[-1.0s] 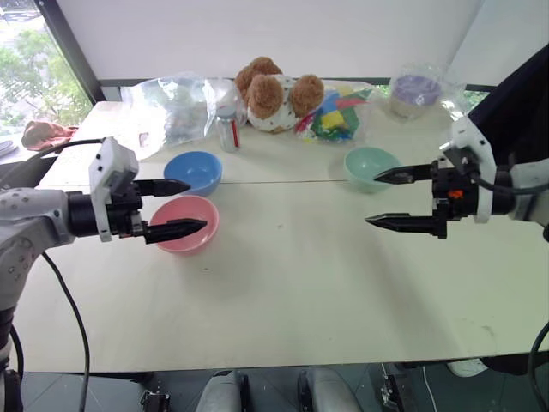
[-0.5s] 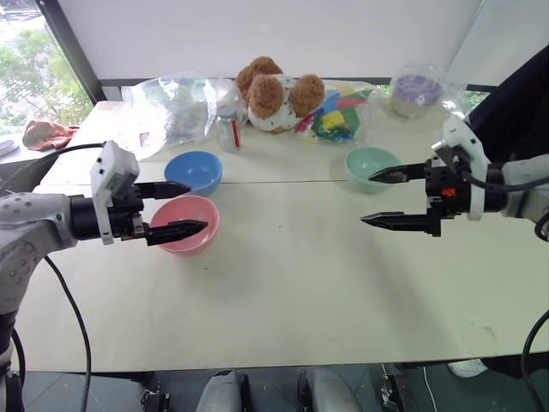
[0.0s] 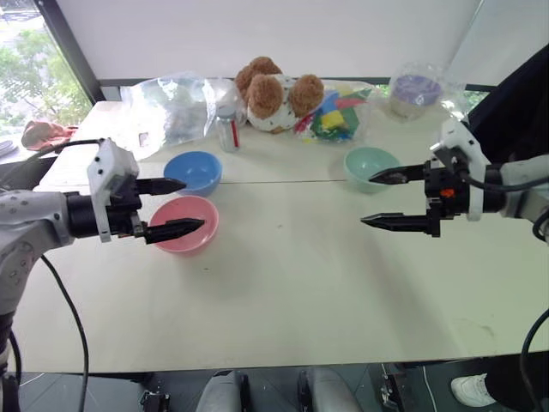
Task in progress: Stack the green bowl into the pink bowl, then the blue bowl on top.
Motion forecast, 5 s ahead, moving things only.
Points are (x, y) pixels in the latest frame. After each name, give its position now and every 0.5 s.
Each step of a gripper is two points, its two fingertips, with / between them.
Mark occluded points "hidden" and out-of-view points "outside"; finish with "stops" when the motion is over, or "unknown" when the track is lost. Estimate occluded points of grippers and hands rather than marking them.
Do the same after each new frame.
pink bowl: (185, 224) (185, 224) (220, 221) (278, 217) (306, 217) (305, 216) (300, 215) stops
green bowl: (373, 169) (373, 169) (375, 169) (379, 170) (380, 170) (377, 169) (373, 168) (362, 175) (333, 192) (304, 209) (302, 209)
left gripper: (187, 185)/(205, 221) (184, 227)/(194, 264) (222, 238)/(227, 264) (277, 236)/(280, 251) (306, 231)/(301, 252) (292, 195)/(285, 232) (244, 170)/(252, 208) (222, 190)/(235, 222) (217, 186)/(233, 219) (213, 183)/(231, 215) (206, 179)/(223, 209)
right gripper: (368, 179)/(360, 220) (359, 188)/(352, 229) (362, 190)/(354, 231) (370, 190)/(360, 231) (375, 192)/(362, 233) (377, 185)/(361, 222) (371, 172)/(353, 202) (353, 178)/(337, 202) (336, 199)/(324, 221) (318, 220)/(311, 239) (317, 206)/(312, 231)

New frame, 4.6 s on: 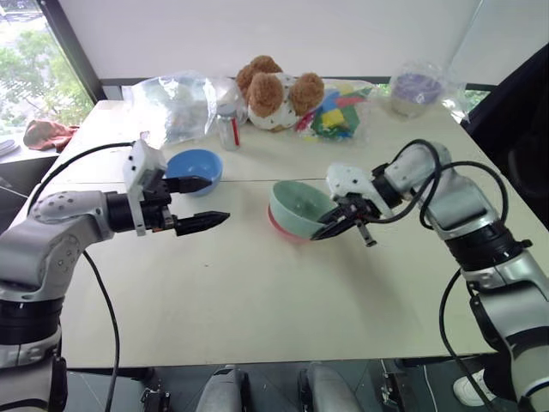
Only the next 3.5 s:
blue bowl: (194, 173) (194, 173) (194, 173) (193, 172) (203, 165) (263, 145) (319, 179) (304, 206)
left gripper: (213, 183)/(231, 215) (204, 178)/(221, 208) (196, 172)/(211, 200) (191, 172)/(202, 196) (211, 183)/(214, 192) (261, 163)/(268, 175) (301, 184)/(309, 209) (295, 209)/(287, 227)
right gripper: (317, 221)/(310, 239) (316, 202)/(313, 229) (316, 184)/(316, 219) (316, 169)/(318, 211) (324, 169)/(320, 208) (334, 164)/(328, 204) (343, 169)/(333, 208) (342, 171)/(332, 209)

